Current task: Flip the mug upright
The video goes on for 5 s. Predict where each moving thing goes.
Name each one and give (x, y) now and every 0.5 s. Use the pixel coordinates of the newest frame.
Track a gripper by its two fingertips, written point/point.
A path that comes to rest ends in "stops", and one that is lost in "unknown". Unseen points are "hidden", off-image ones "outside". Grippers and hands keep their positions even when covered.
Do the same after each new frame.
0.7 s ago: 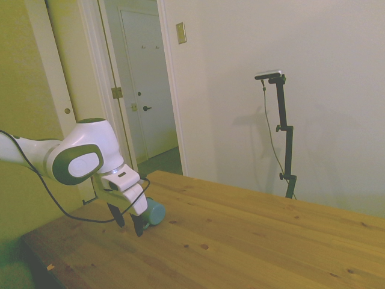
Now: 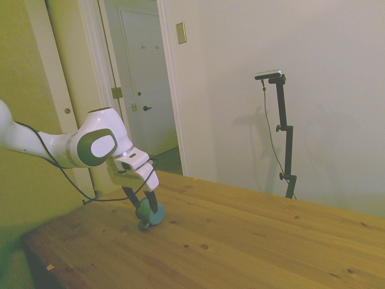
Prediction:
teal mug: (150, 213) (150, 213) (150, 213) (150, 213) (150, 213) (150, 213) (150, 213) (150, 212) (150, 209) (150, 205) (148, 195)
gripper: (155, 210)/(140, 206) (156, 198)/(142, 196) (149, 196)/(138, 197) (150, 198)/(141, 201) (152, 202)/(146, 207) (153, 201)/(149, 207) (154, 200)/(151, 207) (155, 205)/(154, 209) (155, 205)/(154, 207) (150, 198)/(150, 198) (151, 190)/(151, 190)

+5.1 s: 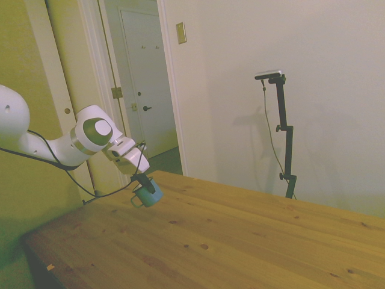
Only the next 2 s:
teal mug: (147, 193) (151, 203) (154, 213) (156, 219) (155, 220)
gripper: (153, 191)/(153, 191) (161, 209)/(161, 209) (164, 217)/(164, 217) stops

